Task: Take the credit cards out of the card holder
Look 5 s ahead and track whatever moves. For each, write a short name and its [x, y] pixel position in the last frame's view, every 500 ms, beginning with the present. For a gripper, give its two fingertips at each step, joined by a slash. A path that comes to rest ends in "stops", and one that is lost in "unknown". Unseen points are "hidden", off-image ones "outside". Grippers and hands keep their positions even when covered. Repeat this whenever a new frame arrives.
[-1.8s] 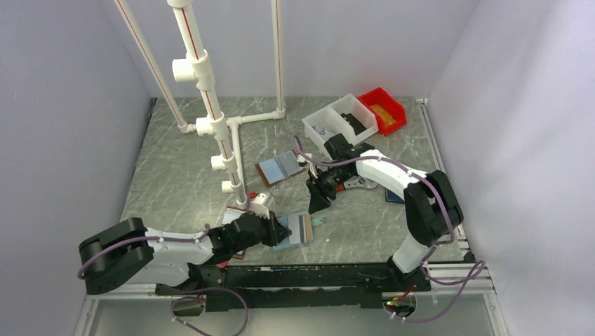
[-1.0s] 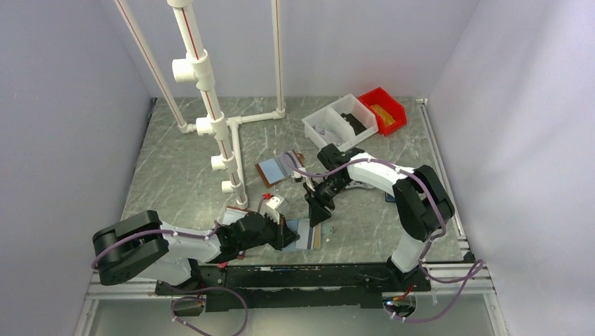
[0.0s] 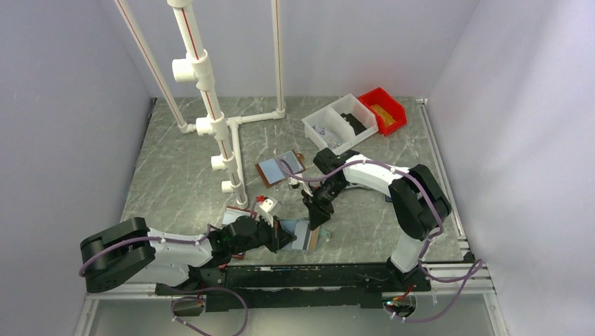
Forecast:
silver credit card: [301, 235] [297, 234] [293, 234] [289, 233] [290, 233] [305, 232] [309, 232] [310, 229] [318, 216] stops
robot's left gripper: [296, 237]/[296, 237] [289, 237]/[289, 237] [287, 236]/[287, 236] [279, 233]/[279, 233] [281, 235]/[281, 235] [299, 230]/[299, 230] [303, 229]/[303, 229] [295, 224]/[301, 225] [295, 222]/[301, 217] [307, 219]/[311, 207] [310, 219]/[313, 203]
robot's right gripper: [310, 229]/[310, 226] [308, 231]/[307, 229] [312, 233]/[311, 228] [317, 227]/[318, 221] [317, 219]/[316, 213] [315, 223]/[313, 217] [314, 225]/[313, 223] [315, 223]/[315, 223] [325, 211]/[325, 210] stops

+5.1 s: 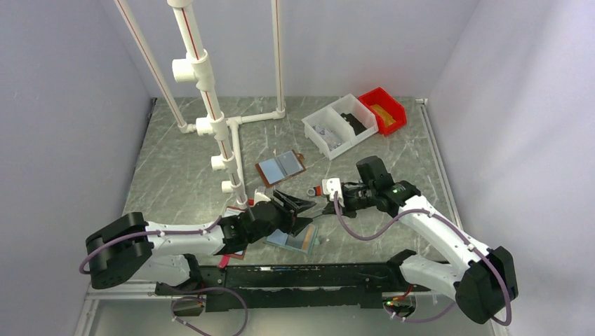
silver credit card: [315, 213] [315, 212] [315, 215] [313, 217] [307, 221] [314, 219] [316, 219] [333, 202] [352, 175] [358, 140] [348, 127]
robot's left gripper: [311, 218]/[314, 203] [311, 217]/[313, 206] [313, 211]/[313, 211] [307, 213]/[307, 213] [306, 219]/[306, 219] [315, 217]/[315, 217] [317, 217]/[317, 217] [303, 208]/[315, 217] [282, 214]/[300, 220] [279, 218]/[297, 222] [276, 219]/[295, 224]
robot's right gripper: [323, 212]/[323, 212] [321, 214]/[321, 214] [322, 224]/[320, 214] [334, 234]/[326, 211] [329, 229]/[324, 210] [325, 219]/[322, 206] [323, 215]/[321, 209] [331, 201]/[331, 201] [357, 168]/[357, 168] [362, 134]/[363, 133] [347, 121]/[347, 121]

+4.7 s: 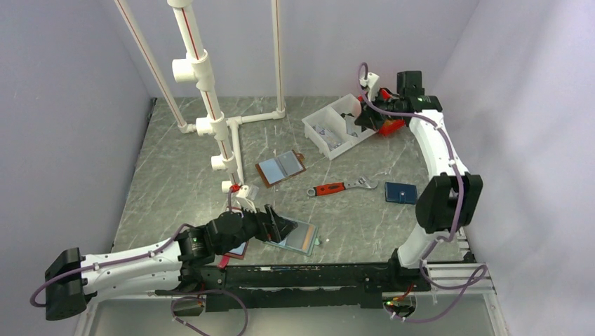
silver credit card: [352, 125] [344, 128] [335, 131] [330, 134] stops
robot's left gripper: [278, 218]/[296, 223] [275, 218]/[294, 224] [273, 218]/[292, 228] [278, 216]/[295, 229] [282, 216]/[300, 228] [278, 227]/[298, 231] [277, 233]/[297, 232] [277, 236]/[298, 238] stops
robot's right gripper: [355, 123]/[355, 123] [340, 123]/[340, 123] [336, 129]/[336, 129] [329, 135]/[330, 133] [333, 124]/[338, 118] [338, 160]/[344, 149] [341, 195]/[348, 179] stops

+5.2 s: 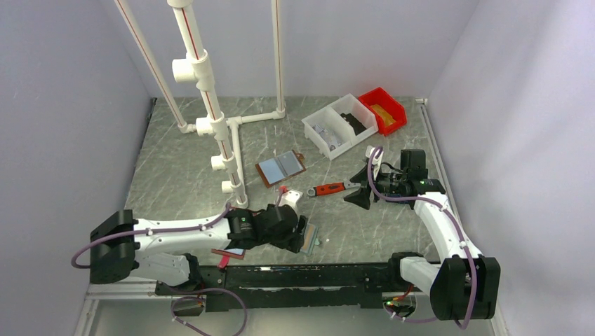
light blue-green card holder: [292, 235] [292, 235] [292, 235] [292, 234] [292, 234] [292, 233] [292, 233] [292, 233] [291, 232] [292, 229] [299, 220]
black credit card: [298, 236] hidden hidden hidden hidden hidden hidden hidden hidden [293, 219] [299, 215]
robot's left gripper: [282, 234]/[302, 242] [287, 234]/[307, 242] [285, 235]/[306, 243] [287, 235]/[303, 242] [285, 235]/[298, 240] [283, 233]/[295, 237] [283, 233]/[293, 236] [282, 230]/[289, 232] [280, 226]/[286, 227] [284, 225]/[284, 225] [299, 218]/[299, 218]
robot's right gripper: [344, 198]/[350, 180] [344, 198]/[350, 181] [344, 198]/[350, 182] [344, 198]/[350, 182] [344, 198]/[350, 182] [344, 199]/[350, 182] [344, 199]/[350, 182] [344, 199]/[349, 182] [344, 199]/[349, 182] [343, 200]/[348, 184] [330, 206]/[330, 197]

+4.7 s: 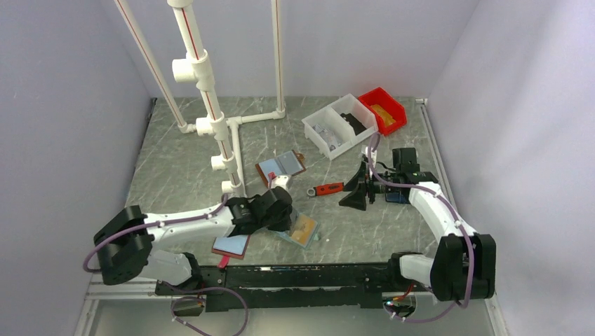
light blue-green card holder: [295, 226] [304, 215] stops
black credit card: [293, 219] [305, 211] stops
robot's left gripper: [290, 223]/[290, 223] [307, 213]/[307, 213] [310, 211]/[310, 211] [306, 216]/[306, 216] [307, 215]/[307, 215] [309, 214]/[309, 214] [306, 213]/[308, 213] [298, 214]/[300, 214] stops
robot's right gripper: [339, 202]/[342, 189] [324, 210]/[323, 201] [319, 209]/[319, 206] [315, 212]/[316, 210] [314, 213]/[315, 212] stops

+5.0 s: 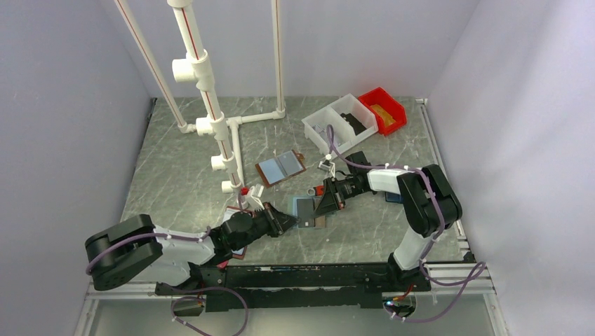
light blue-green card holder: [308, 213] [299, 221] [297, 224] stops
robot's left gripper: [299, 218]/[299, 218] [290, 225]/[290, 225] [288, 228]/[289, 228] [282, 226]/[284, 225] [280, 228]/[290, 226] [288, 219]/[299, 218] [289, 217]/[301, 216] [290, 214]/[304, 214] [298, 210]/[305, 210] [307, 206]/[307, 206] [311, 201]/[311, 201]

